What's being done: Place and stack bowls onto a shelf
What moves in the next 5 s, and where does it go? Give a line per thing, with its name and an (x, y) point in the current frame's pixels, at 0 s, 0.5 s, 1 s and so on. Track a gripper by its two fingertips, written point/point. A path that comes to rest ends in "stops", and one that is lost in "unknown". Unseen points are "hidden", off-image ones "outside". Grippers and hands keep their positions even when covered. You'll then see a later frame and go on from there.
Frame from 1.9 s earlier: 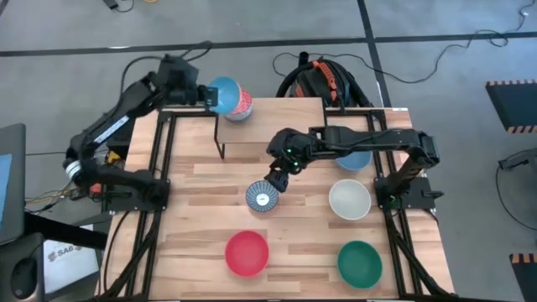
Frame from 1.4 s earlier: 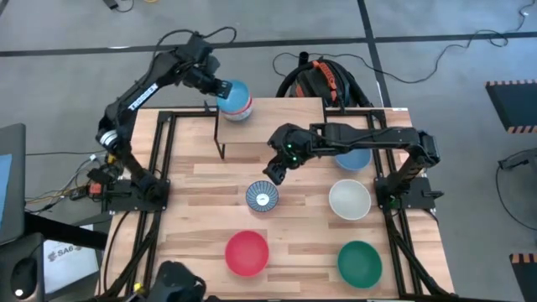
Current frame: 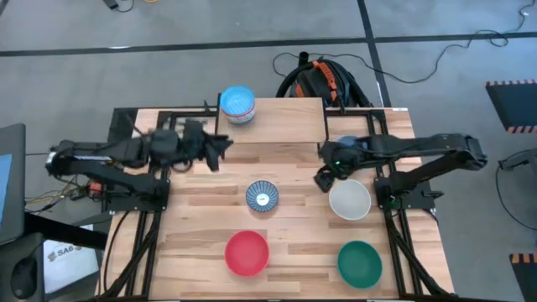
blue and white striped bowl: (262, 196) (262, 196) (262, 196) (262, 196) (265, 196) (266, 196) (263, 192) (265, 187) (268, 182) (271, 179) (269, 176)
robot's left gripper: (230, 136)/(233, 140) (254, 172)/(258, 177) (246, 187)/(250, 191) (231, 198)/(236, 201) (229, 198)/(234, 202) (236, 201)/(240, 204) (241, 191)/(245, 194) (242, 181)/(249, 186) (246, 178)/(251, 182) (249, 167)/(256, 172) (253, 171)/(260, 177)
robot's right gripper: (314, 177)/(323, 169) (317, 176)/(325, 168) (281, 191)/(289, 184) (270, 195)/(278, 189) (273, 193)/(274, 192) (274, 187)/(275, 187) (269, 180)/(270, 179) (272, 175)/(273, 174) (278, 173)/(279, 172) (281, 170)/(282, 169) (277, 169)/(278, 168)

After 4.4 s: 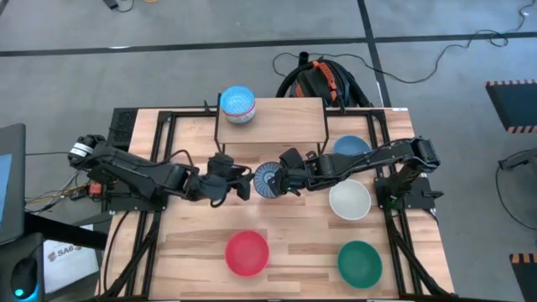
blue and white striped bowl: (271, 180) (269, 177) (267, 174) (265, 176) (263, 177) (255, 166) (242, 147) (234, 118) (233, 96) (233, 91) (230, 93)
robot's left gripper: (247, 168)/(255, 174) (252, 169)/(259, 175) (255, 167)/(258, 169) (256, 166)/(259, 168) (256, 169)/(257, 169) (249, 163)/(249, 163) (235, 137)/(235, 137) (224, 114)/(224, 114) (213, 77)/(213, 77) (224, 91)/(224, 91) (220, 91)/(221, 91)
robot's right gripper: (281, 170)/(282, 169) (279, 171)/(280, 170) (277, 166)/(279, 165) (277, 168)/(280, 166) (275, 173)/(280, 169) (276, 156)/(284, 145) (290, 128)/(299, 117) (295, 123)/(304, 113) (298, 126)/(307, 117) (302, 124)/(312, 116) (303, 117)/(314, 110)

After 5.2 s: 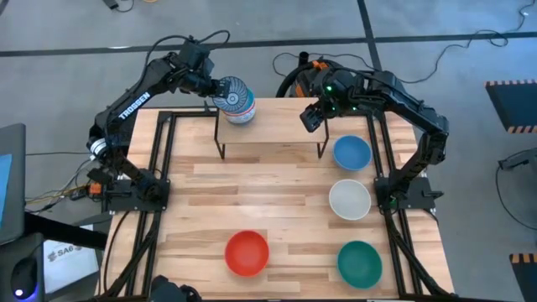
robot's left gripper: (220, 91)/(220, 91) (224, 96)/(224, 96) (225, 96)/(226, 97) (224, 91)/(227, 91) (221, 90)/(227, 90) (211, 82)/(218, 83) (219, 121)/(224, 124) (231, 161)/(235, 168) (228, 177)/(231, 186) (232, 189)/(233, 197) (248, 171)/(250, 179)
robot's right gripper: (304, 116)/(314, 108) (305, 113)/(315, 105) (294, 131)/(304, 123) (291, 132)/(302, 125) (295, 133)/(305, 125) (294, 132)/(303, 124) (292, 161)/(299, 153) (296, 182)/(303, 174) (332, 186)/(343, 178) (343, 189)/(353, 184) (344, 186)/(352, 179)

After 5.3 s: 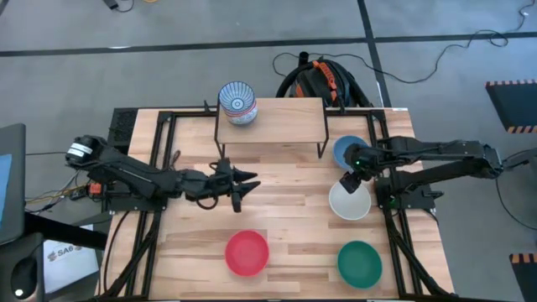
large blue bowl: (352, 153) (352, 153) (352, 153) (355, 152) (359, 115) (315, 95) (300, 107) (300, 109) stops
red bowl: (247, 253) (247, 253) (247, 253) (247, 253) (247, 253) (247, 253) (247, 253) (247, 253) (247, 253) (244, 251) (240, 244)
robot's left gripper: (258, 175)/(260, 182) (265, 179)/(267, 185) (265, 176)/(267, 182) (264, 175)/(267, 180) (264, 172)/(267, 178) (261, 171)/(265, 177) (248, 177)/(251, 183) (247, 194)/(249, 201) (241, 213)/(242, 219) (237, 231)/(239, 238) (235, 233)/(236, 235)
robot's right gripper: (343, 184)/(351, 177) (343, 174)/(351, 168) (339, 169)/(345, 164) (343, 165)/(343, 165) (342, 130)/(343, 130) (304, 115)/(304, 114) (291, 128)/(291, 128) (292, 132)/(294, 127) (287, 135)/(292, 127) (283, 165)/(290, 158) (278, 207)/(285, 200)

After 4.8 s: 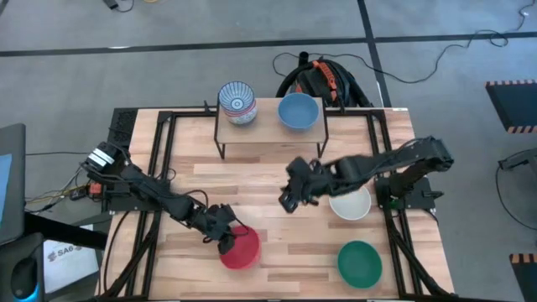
red bowl: (239, 247) (241, 240) (252, 220) (262, 200) (270, 191) (274, 182) (281, 177) (293, 128) (296, 114) (297, 112) (298, 110)
robot's left gripper: (234, 232)/(236, 238) (239, 222)/(239, 222) (243, 196)/(243, 196) (251, 181)/(251, 181) (261, 171)/(261, 171) (262, 162)/(262, 162) (268, 159)/(269, 160) (254, 152)/(261, 159) (247, 152)/(255, 158) (247, 154)/(255, 160) (246, 162)/(253, 168)
robot's right gripper: (281, 189)/(288, 182) (276, 216)/(282, 210) (273, 193)/(277, 186) (278, 187)/(285, 174) (282, 176)/(289, 163) (280, 169)/(286, 156) (285, 153)/(287, 150) (298, 109)/(299, 108) (307, 93)/(307, 92) (302, 100)/(309, 96) (312, 93)/(320, 89)

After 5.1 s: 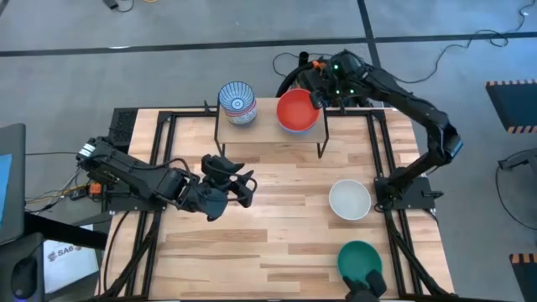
white bowl: (350, 200) (350, 200) (350, 200) (350, 200) (350, 200) (350, 200) (350, 200) (350, 200) (350, 200) (345, 202) (333, 198)
robot's left gripper: (247, 164)/(254, 170) (246, 172)/(253, 179) (240, 174)/(247, 181) (238, 176)/(246, 183) (236, 176)/(243, 182) (240, 187)/(246, 193) (266, 197)/(269, 205) (270, 186)/(273, 193) (263, 188)/(268, 195) (263, 184)/(268, 191) (276, 189)/(280, 195)
robot's right gripper: (313, 96)/(320, 92) (315, 88)/(321, 86) (311, 108)/(317, 105) (309, 94)/(314, 92) (307, 101)/(311, 99) (322, 138)/(326, 135) (345, 178)/(350, 174) (355, 185)/(363, 180) (356, 189)/(362, 183) (355, 190)/(358, 188) (344, 189)/(344, 189)

